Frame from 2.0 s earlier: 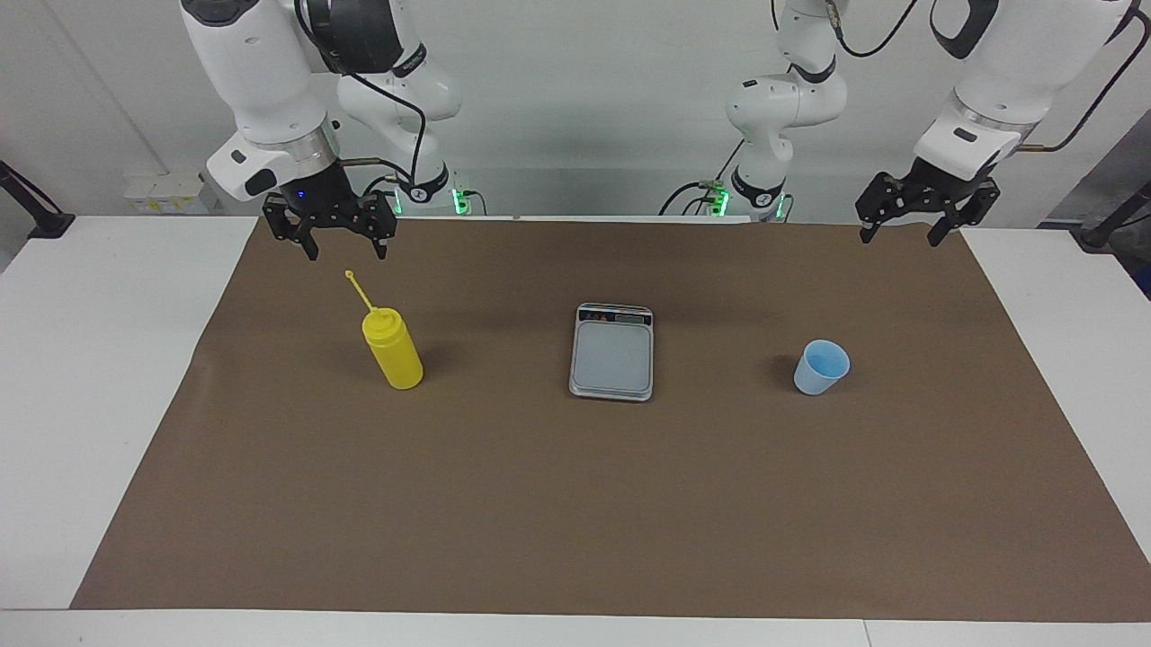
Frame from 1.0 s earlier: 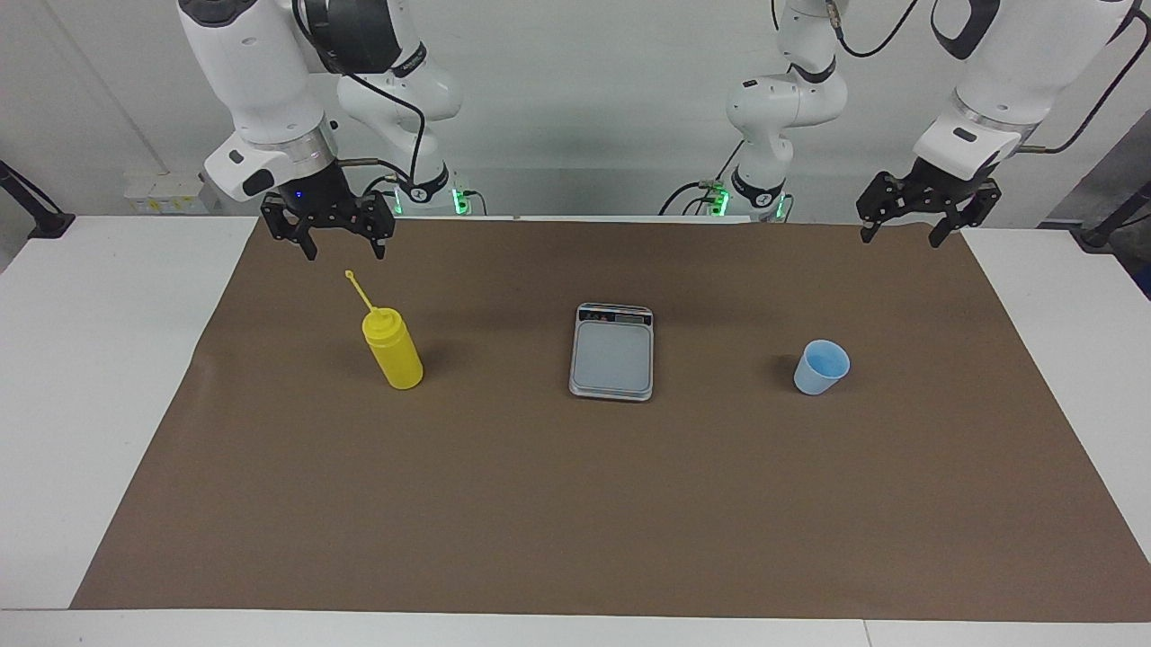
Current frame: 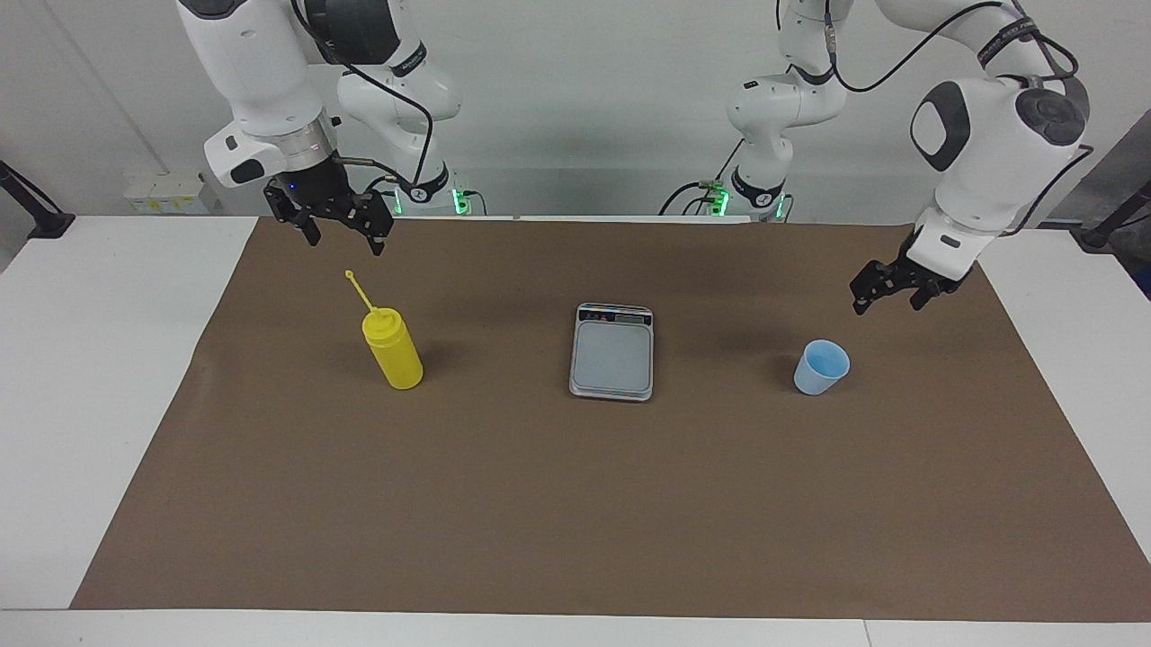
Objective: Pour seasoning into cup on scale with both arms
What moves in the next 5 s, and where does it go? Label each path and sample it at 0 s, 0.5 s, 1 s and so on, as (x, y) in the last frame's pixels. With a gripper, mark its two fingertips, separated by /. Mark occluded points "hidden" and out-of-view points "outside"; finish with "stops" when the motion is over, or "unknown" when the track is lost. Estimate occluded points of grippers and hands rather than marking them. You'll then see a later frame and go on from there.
blue plastic cup: (822, 367) (822, 367) (823, 365) (826, 358) (807, 345) (733, 331) (659, 333) (619, 338) stops
robot's left gripper: (850, 343)/(896, 332) (830, 360)/(868, 346) (823, 366)/(856, 354) (825, 367)/(827, 367) (838, 346)/(839, 345) (730, 331)/(732, 331) (650, 332)/(651, 331) (634, 345)/(636, 345) (631, 352)/(644, 351) (639, 348)/(688, 340) (728, 318)/(783, 313)
robot's right gripper: (316, 241)/(375, 250) (316, 241)/(374, 250) (315, 242)/(374, 251) (314, 242)/(374, 251) (310, 242)/(369, 251) (310, 242)/(369, 251) (310, 242)/(369, 251) (289, 241)/(347, 253) (285, 262)/(330, 286) (287, 309)/(311, 342) (323, 338)/(332, 377)

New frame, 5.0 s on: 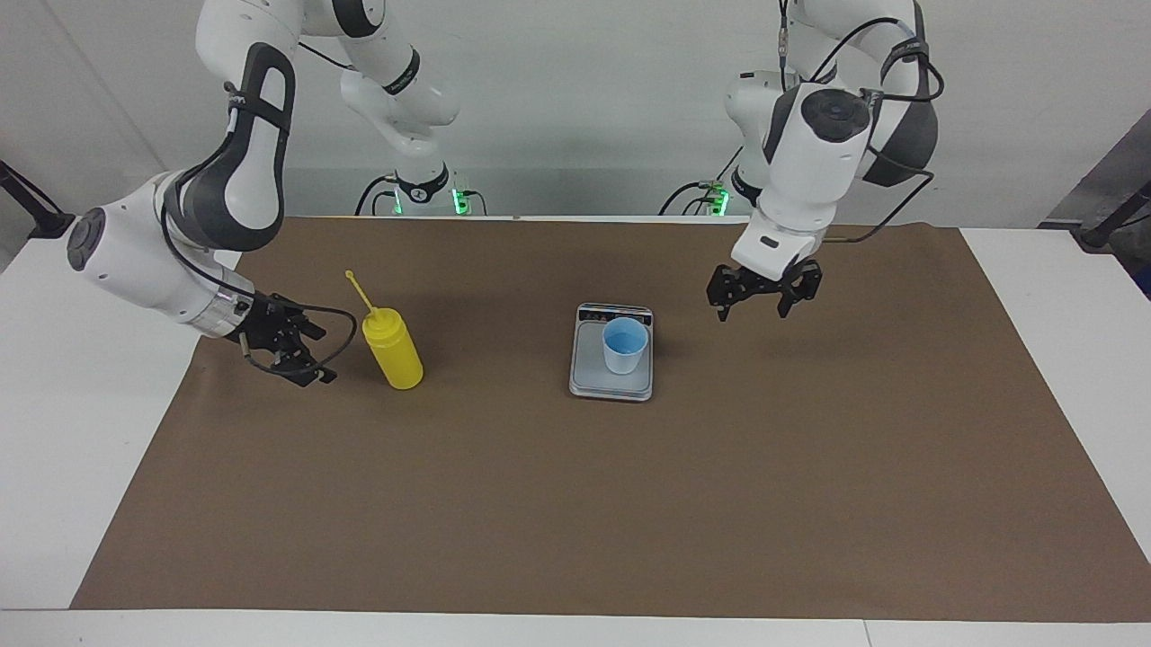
yellow squeeze bottle: (392, 347) (392, 347) (392, 347) (419, 350) (444, 352) (454, 356) (486, 378) (528, 382) (549, 378) (553, 371) (559, 368)
robot's left gripper: (724, 319)/(779, 314) (817, 274)/(880, 278) (864, 242)/(929, 245) (867, 229)/(933, 231) stops
robot's right gripper: (321, 337)/(331, 376) (365, 340)/(367, 382) (390, 330)/(392, 369) (424, 343)/(427, 370) (443, 346)/(446, 371) (465, 351)/(463, 378) (478, 374)/(475, 401) (527, 375)/(533, 400) (546, 366)/(559, 389) (539, 365)/(557, 387) (549, 359)/(569, 381)

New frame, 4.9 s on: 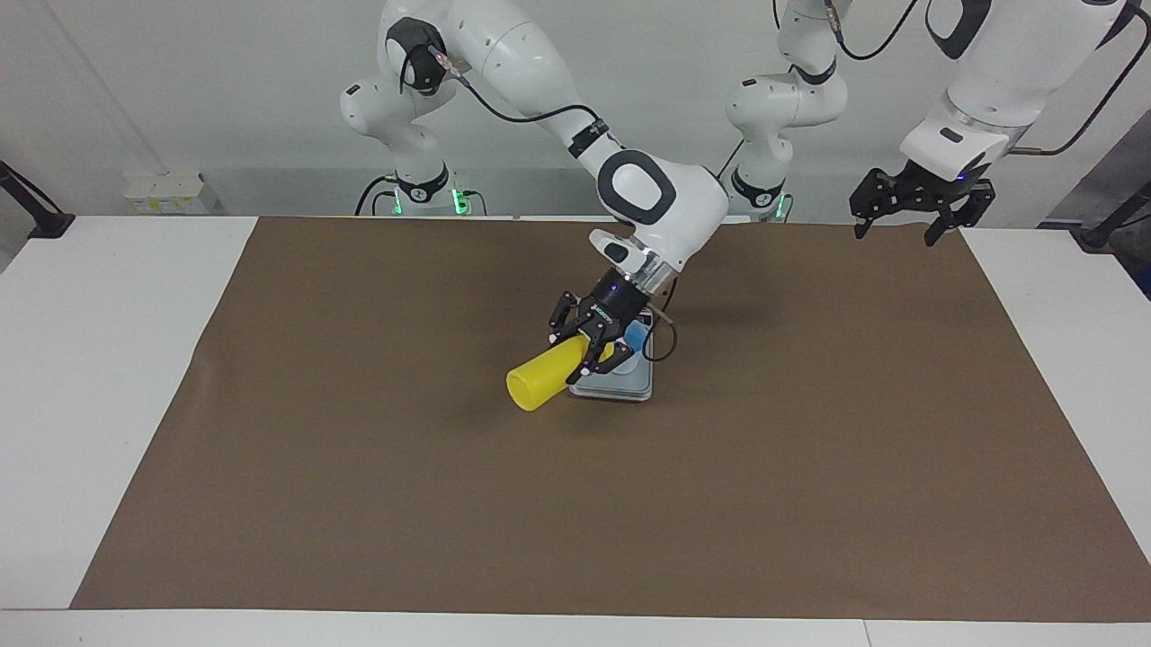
yellow squeeze bottle: (559, 368) (558, 367) (559, 366) (560, 366) (561, 367) (555, 362) (500, 341) (480, 336) (451, 339) (398, 346) (378, 345)
robot's left gripper: (864, 233)/(929, 238) (863, 233)/(929, 238) (868, 234)/(935, 238) (869, 233)/(936, 237) (869, 233)/(935, 237) (869, 234)/(934, 237) (867, 237)/(931, 239) (783, 271)/(842, 269) (669, 306)/(722, 301) (700, 301)/(757, 296) (825, 268)/(889, 267)
robot's right gripper: (547, 361)/(568, 382) (543, 359)/(565, 380) (546, 358)/(569, 379) (547, 359)/(570, 380) (548, 360)/(570, 380) (535, 350)/(553, 371) (490, 331)/(499, 354) (478, 328)/(479, 353) (451, 333)/(449, 360) (402, 340)/(398, 366) (386, 340)/(380, 365)

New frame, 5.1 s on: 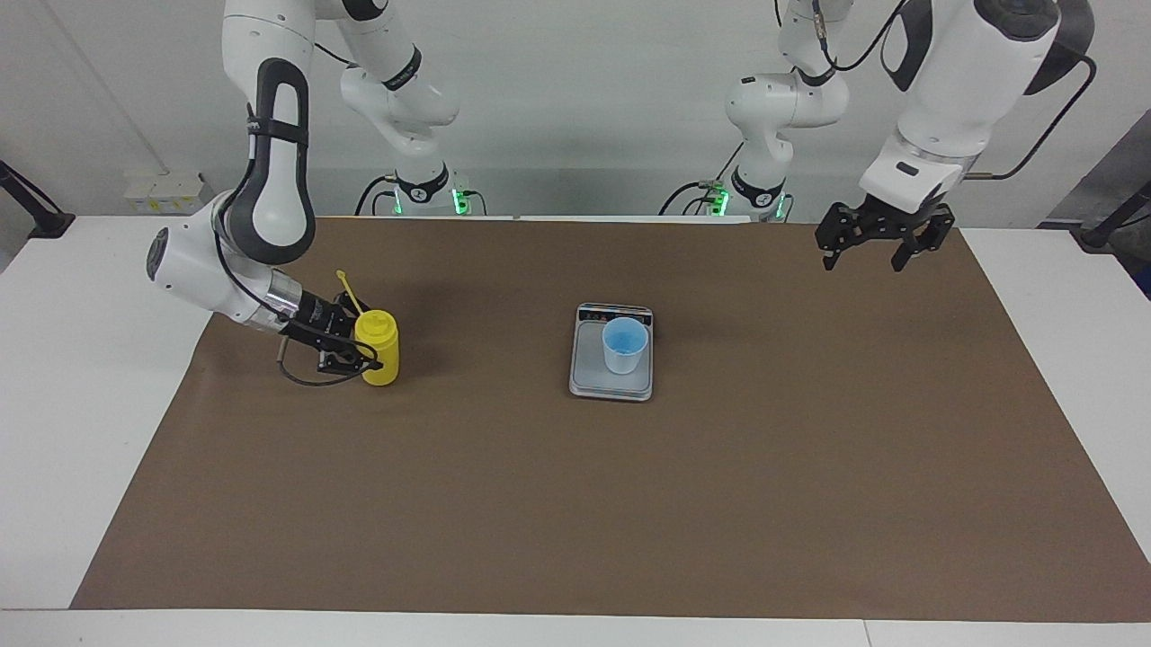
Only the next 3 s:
robot's left gripper: (835, 264)/(899, 264) (860, 255)/(926, 257) stops
robot's right gripper: (385, 339)/(380, 366) (351, 319)/(346, 362) (320, 302)/(339, 333) (309, 282)/(359, 296) (298, 253)/(358, 263) (312, 245)/(375, 252) (317, 239)/(379, 245)

